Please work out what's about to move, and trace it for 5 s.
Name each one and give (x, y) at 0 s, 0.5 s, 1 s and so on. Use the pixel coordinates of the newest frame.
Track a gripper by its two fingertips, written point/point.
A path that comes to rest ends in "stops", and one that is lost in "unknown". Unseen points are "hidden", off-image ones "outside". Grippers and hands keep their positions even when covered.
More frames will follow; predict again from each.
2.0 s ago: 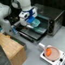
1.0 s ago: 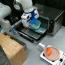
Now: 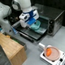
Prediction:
gripper: (29, 28)/(35, 24) (28, 31)/(35, 27) (36, 38)/(43, 33) (41, 42)/(50, 38) (43, 45)/(53, 43) (44, 47)/(54, 46) (44, 52)/(54, 51) (44, 52)/(54, 51) (44, 52)/(54, 52) (44, 53)/(54, 52) (45, 52)/(54, 51)

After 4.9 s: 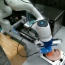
orange toy carrot: (50, 52) (50, 52) (50, 52) (50, 52) (51, 52) (53, 52) (53, 52) (53, 52) (53, 52) (53, 52) (53, 53)
gripper: (45, 52)/(54, 51) (45, 51)/(55, 50) (46, 51)/(55, 50) (47, 51)/(56, 50) (49, 51)/(56, 51) (53, 51)/(53, 51) (53, 51)/(53, 51) (53, 51)/(53, 51) (53, 51)/(53, 51) (54, 51)/(57, 51) (52, 53)/(61, 50)

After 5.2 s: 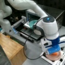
orange toy carrot: (53, 53) (53, 53) (53, 53) (53, 53) (52, 52) (51, 52) (50, 52) (49, 51) stops
pink pan with white handle: (52, 53) (52, 53) (52, 53) (52, 53) (52, 53) (51, 53) (51, 53) stops
gripper: (51, 53)/(61, 50) (51, 53)/(59, 48) (53, 54)/(57, 47) (53, 56)/(56, 48) (53, 57)/(56, 49) (53, 57)/(56, 49) (54, 54)/(55, 51) (54, 52)/(54, 52) (54, 52)/(54, 52) (53, 53)/(54, 51) (52, 56)/(55, 49)

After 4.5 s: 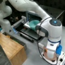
gripper: (53, 53)/(54, 51) (52, 56)/(55, 49) (52, 56)/(55, 49) (52, 56)/(55, 48) (51, 56)/(56, 49) (51, 56)/(56, 49) (50, 56)/(55, 49) (50, 56)/(55, 49) (50, 56)/(55, 49) (49, 55)/(54, 49) (48, 55)/(53, 49)

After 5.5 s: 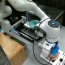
orange toy carrot: (49, 51) (49, 51) (49, 51) (49, 51) (49, 51) (50, 52) (50, 52) (50, 52) (50, 52) (52, 51) (54, 49)
gripper: (48, 55)/(53, 49) (47, 54)/(52, 47) (44, 51)/(49, 46) (44, 52)/(49, 46) (44, 53)/(49, 47) (46, 54)/(51, 48) (46, 54)/(51, 48) (47, 54)/(51, 48) (48, 53)/(50, 49) (49, 53)/(52, 49) (51, 50)/(54, 47)

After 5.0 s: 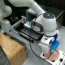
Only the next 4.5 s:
orange toy carrot: (54, 49) (56, 49) (59, 48) (62, 49) (62, 48) (59, 43) (55, 40) (47, 36) (42, 33) (39, 30)
gripper: (51, 50)/(54, 47) (51, 50)/(55, 47) (54, 49)/(59, 47) (59, 48)/(64, 48) (60, 48)/outside (58, 41)/(63, 44) (54, 38)/(58, 41) (46, 34)/(50, 37) (40, 31)/(43, 33) (37, 29)/(41, 30)

